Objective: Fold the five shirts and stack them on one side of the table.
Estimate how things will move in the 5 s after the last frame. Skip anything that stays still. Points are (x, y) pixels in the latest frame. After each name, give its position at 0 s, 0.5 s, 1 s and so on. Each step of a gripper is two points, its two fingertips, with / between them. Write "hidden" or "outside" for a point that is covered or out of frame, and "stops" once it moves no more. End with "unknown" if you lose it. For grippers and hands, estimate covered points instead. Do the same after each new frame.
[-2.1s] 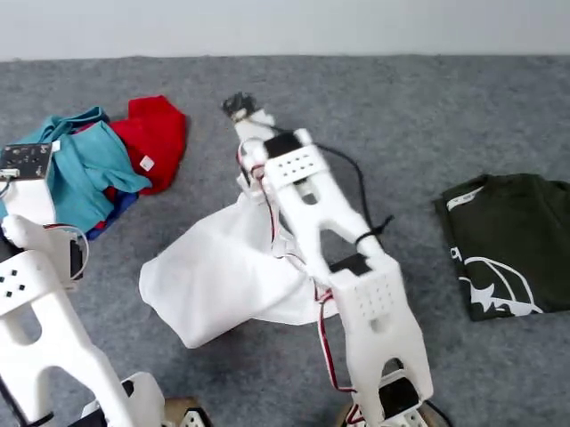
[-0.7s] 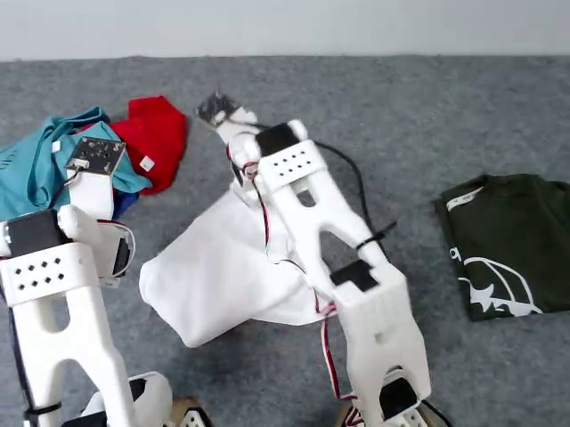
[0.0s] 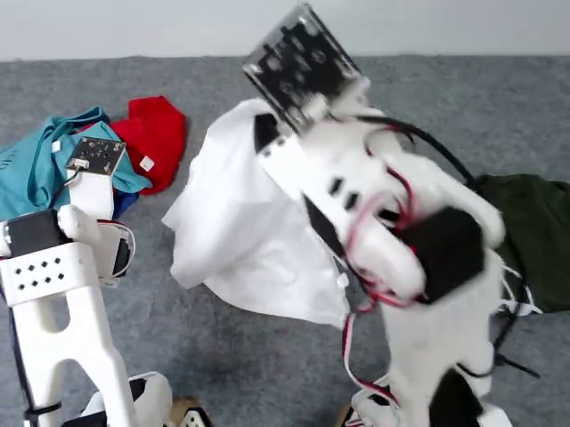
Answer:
white printed T-shirt: (258, 222) (252, 251) (258, 245) (334, 227) (337, 236) (354, 238) (352, 238) (342, 238) (331, 238) (325, 241) (322, 245)
left gripper: (110, 240)/(99, 238) (107, 230)/(95, 228) (107, 230)/(95, 229) (114, 234)/(102, 232) (287, 273)/(278, 266) (283, 287)/(273, 279) (272, 285)/(257, 272) (249, 277)/(232, 265) (225, 268)/(208, 258) (236, 270)/(218, 259) (286, 297)/(269, 280)
right gripper: (261, 117)/(274, 111) (227, 181)/(240, 173) (252, 157)/(264, 149) (463, 111)/(476, 110) (463, 140)/(476, 140) (508, 160)/(519, 161) (506, 161)/(518, 163) (498, 164)/(510, 165) (490, 166)/(502, 168) (477, 170)/(488, 172) (464, 174)/(475, 175)

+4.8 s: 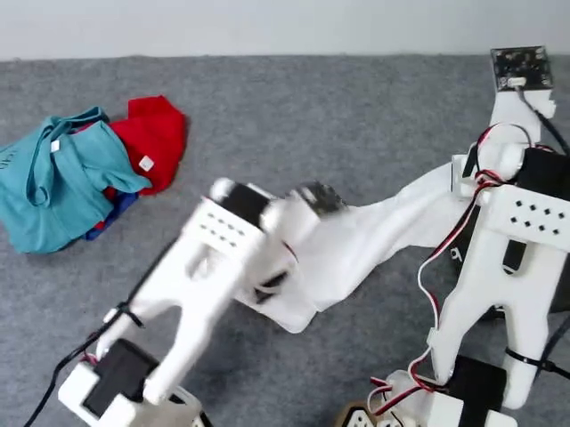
white printed T-shirt: (325, 245) (318, 246) (318, 246) (318, 246) (318, 246) (321, 237) (324, 226) (317, 224) (311, 222) (312, 229) (325, 249)
left gripper: (274, 280)/(255, 267) (303, 322)/(290, 301) (303, 325)/(296, 304) (302, 321)/(296, 307) (301, 318)/(296, 309) (288, 279)/(282, 272) (256, 221)/(247, 215) (185, 189)/(175, 180) (115, 157)/(102, 145) (74, 140)/(60, 126) (76, 146)/(61, 131)
right gripper: (464, 174)/(476, 175) (463, 174)/(475, 175) (463, 174)/(475, 175) (462, 175)/(474, 176) (462, 175)/(473, 176) (462, 174)/(473, 175) (469, 173)/(481, 174) (505, 179)/(515, 181) (541, 186)/(549, 187) (565, 196)/(568, 200) (568, 213)/(568, 222)

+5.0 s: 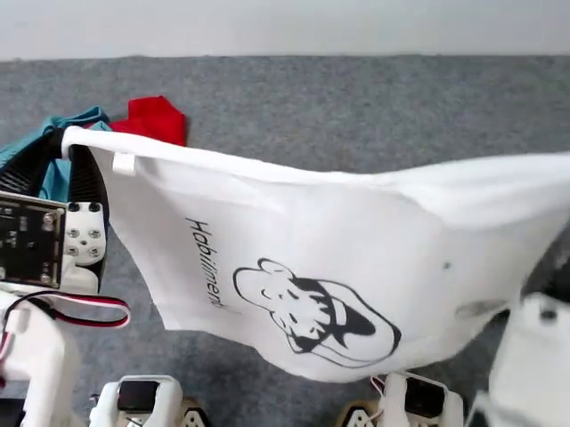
white printed T-shirt: (325, 249) (330, 213) (316, 205) (303, 197) (289, 189) (283, 191) (282, 211) (285, 227) (289, 236) (294, 244) (296, 247)
left gripper: (76, 146)/(61, 131) (90, 149)/(77, 136) (105, 134)/(94, 123) (121, 119)/(110, 111) (136, 104)/(127, 98) (147, 110)/(139, 105) (157, 145)/(148, 141) (159, 184)/(150, 180) (158, 218)/(150, 214) (158, 252)/(150, 248) (158, 271)/(150, 267)
right gripper: (568, 213)/(568, 222) (567, 118)/(568, 125) (520, 84)/(527, 87) (473, 49)/(484, 49) (426, 14)/(442, 11) (382, 35)/(395, 32) (361, 99)/(371, 95) (368, 157)/(376, 154) (373, 204)/(382, 201) (379, 250)/(388, 247) (379, 275)/(388, 273)

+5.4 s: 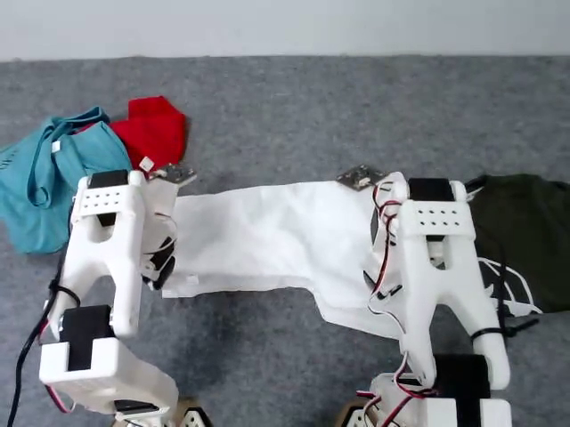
white printed T-shirt: (298, 249) (298, 250) (298, 250) (299, 250) (299, 250) (299, 250) (299, 250) (305, 249) (313, 247) stops
left gripper: (158, 286)/(150, 283) (158, 301)/(151, 298) (161, 302)/(154, 300) (163, 302)/(155, 300) (165, 302)/(156, 301) (166, 310)/(154, 305) stops
right gripper: (379, 295)/(388, 293) (378, 302)/(388, 299) (376, 310)/(392, 304) (379, 276)/(400, 267) (382, 242)/(408, 230) (379, 229)/(404, 217) (379, 233)/(397, 225) (392, 230)/(403, 226) (413, 228)/(423, 226) (417, 243)/(427, 240) (413, 275)/(422, 272)

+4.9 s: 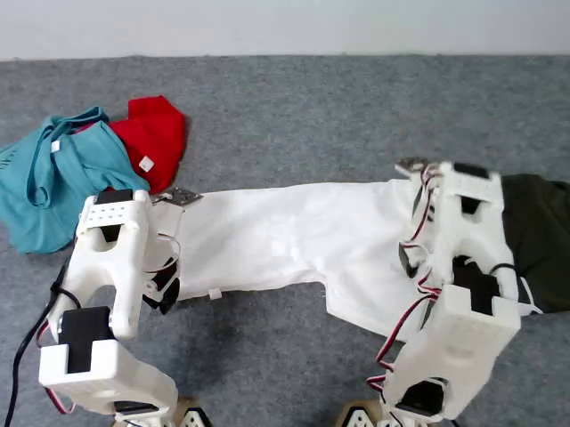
right gripper: (411, 273)/(419, 270) (425, 281)/(434, 279) (399, 269)/(410, 265) (388, 274)/(399, 268) (388, 290)/(398, 284) (395, 309)/(408, 302) (404, 329)/(420, 320) (402, 349)/(419, 340) (403, 355)/(416, 348) (405, 356)/(416, 350) (413, 346)/(423, 341)

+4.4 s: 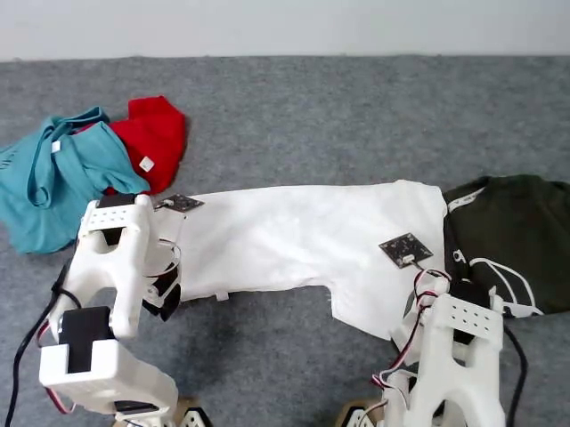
right gripper: (403, 358)/(414, 351) (411, 348)/(421, 342) (419, 338)/(428, 334) (406, 303)/(417, 299) (405, 258)/(417, 254) (399, 276)/(410, 271) (385, 285)/(398, 279) (381, 292)/(393, 286) stops

